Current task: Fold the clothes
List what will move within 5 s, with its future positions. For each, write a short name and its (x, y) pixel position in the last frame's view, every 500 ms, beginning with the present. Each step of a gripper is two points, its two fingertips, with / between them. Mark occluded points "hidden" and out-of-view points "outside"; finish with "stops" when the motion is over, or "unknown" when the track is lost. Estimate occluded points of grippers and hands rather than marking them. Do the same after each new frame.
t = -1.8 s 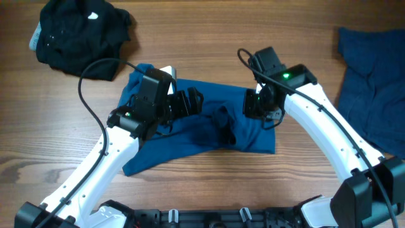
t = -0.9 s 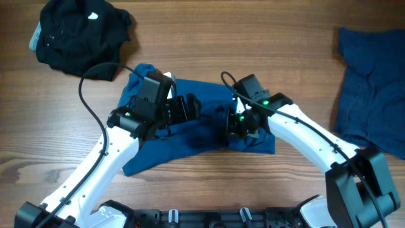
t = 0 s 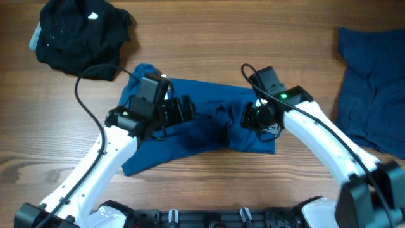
robot's left gripper: (164, 114)/(192, 107) (149, 116)/(176, 104) (149, 117)/(176, 105) (144, 119)/(171, 107) (144, 119)/(171, 107) (144, 120)/(171, 108) stops
robot's right gripper: (248, 125)/(249, 126) (222, 133)/(223, 133) (219, 132)/(219, 132) (236, 105)/(236, 105) (212, 107)/(212, 107) (229, 116)/(231, 116) (230, 128)/(236, 130) (215, 138)/(216, 138) (232, 136)/(235, 138) (238, 131)/(246, 134) (241, 132)/(241, 132)

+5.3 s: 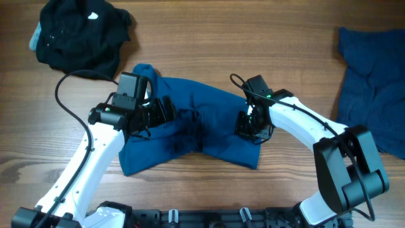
blue polo shirt: (185, 121) (195, 120) (208, 117) (208, 117) (208, 117) (208, 117) (208, 117) (208, 117) (208, 117) (208, 117) (204, 117)
robot's left gripper: (146, 120)/(174, 109) (147, 119)/(174, 108) (146, 118)/(174, 108) (123, 116)/(149, 102) (120, 122)/(145, 110) (130, 119)/(152, 109) (137, 115)/(157, 106) (144, 115)/(161, 107) (147, 117)/(159, 112) (153, 116)/(153, 116) (134, 117)/(134, 117)
robot's right gripper: (242, 136)/(242, 136) (259, 124)/(259, 124) (275, 119)/(277, 120) (256, 103)/(278, 110) (223, 129)/(249, 125) (222, 128)/(249, 125) (223, 127)/(250, 124) (223, 126)/(250, 123) (222, 125)/(249, 122) (222, 124)/(249, 120) (223, 128)/(250, 125)

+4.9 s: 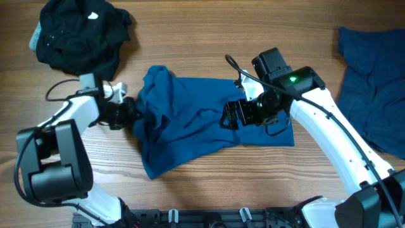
blue polo shirt: (208, 117) (190, 115) (168, 111) (158, 110) (158, 110) (158, 110) (158, 110) (159, 110) (162, 110) (165, 110) (168, 111)
robot's left gripper: (141, 117)/(141, 117) (115, 108)/(115, 108) (90, 92)/(90, 92) (79, 95)/(90, 86) (75, 100)/(99, 83) (61, 109)/(83, 94) (77, 104)/(94, 90) (100, 95)/(115, 85) (124, 99)/(124, 99) (104, 94)/(104, 93) (133, 83)/(134, 82)
robot's right gripper: (222, 125)/(249, 122) (223, 127)/(251, 125) (224, 127)/(251, 125) (224, 128)/(252, 126) (225, 129)/(253, 127) (225, 129)/(252, 127) (225, 128)/(252, 126) (224, 127)/(252, 125) (224, 127)/(252, 125) (229, 129)/(257, 127) (248, 120)/(277, 125)

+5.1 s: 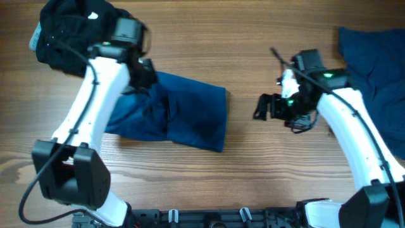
blue polo shirt: (169, 111) (189, 120) (195, 120) (201, 118) (200, 113) (199, 109) stops
robot's left gripper: (145, 85)/(145, 85) (189, 96)/(190, 95) (205, 89)/(206, 89) (212, 93)/(226, 86) (188, 101)/(219, 89) (143, 104)/(169, 90) (122, 105)/(150, 85) (100, 115)/(124, 90) stops
robot's right gripper: (257, 116)/(285, 124) (268, 117)/(296, 125) (267, 117)/(296, 125) (267, 119)/(295, 127) (260, 118)/(286, 125) (217, 122)/(239, 123) (176, 150)/(203, 154) (167, 151)/(192, 163) (181, 155)/(202, 170) (188, 157)/(200, 165) (193, 160)/(195, 161)

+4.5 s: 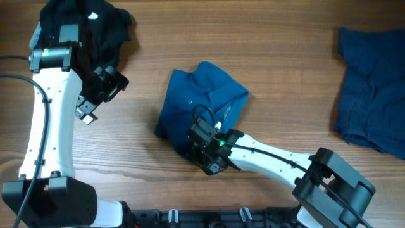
robot's left gripper: (97, 116)/(122, 91) (97, 116)/(122, 91) (96, 116)/(121, 91) (96, 115)/(121, 91) (96, 115)/(121, 91) (113, 104)/(142, 87) (152, 94)/(177, 89) (199, 104)/(199, 104) (195, 128)/(195, 128) (195, 129)/(195, 129) (187, 115)/(187, 115)
robot's right gripper: (188, 157)/(200, 165) (193, 160)/(195, 161) (214, 163)/(214, 163) (228, 160)/(228, 160) (231, 162)/(235, 164) (225, 139)/(256, 152) (247, 108)/(260, 113) (247, 111)/(251, 113) (244, 102)/(248, 104) (238, 96)/(244, 98) (214, 74)/(214, 74)

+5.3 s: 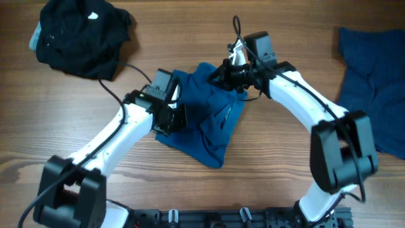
blue polo shirt: (199, 114) (199, 114) (200, 114) (200, 117) (199, 122) (198, 126) (197, 128) (196, 128) (196, 128) (198, 127) (199, 127)
robot's left gripper: (183, 124)/(183, 124) (187, 128)/(187, 128) (189, 131)/(189, 131) (189, 136)/(189, 136) (186, 138)/(186, 138) (173, 98)/(176, 97) (179, 99)/(179, 99) (182, 105)/(183, 104) (171, 106)/(173, 105) (149, 98)/(152, 97) (160, 126)/(166, 123)
robot's right gripper: (206, 80)/(207, 80) (198, 88)/(199, 88) (213, 84)/(213, 84) (223, 78)/(223, 78) (232, 54)/(233, 54) (212, 89)/(212, 89) (206, 108)/(206, 108) (194, 128)/(195, 129) (212, 134)/(212, 134) (215, 135)/(216, 135) (218, 118)/(220, 119)

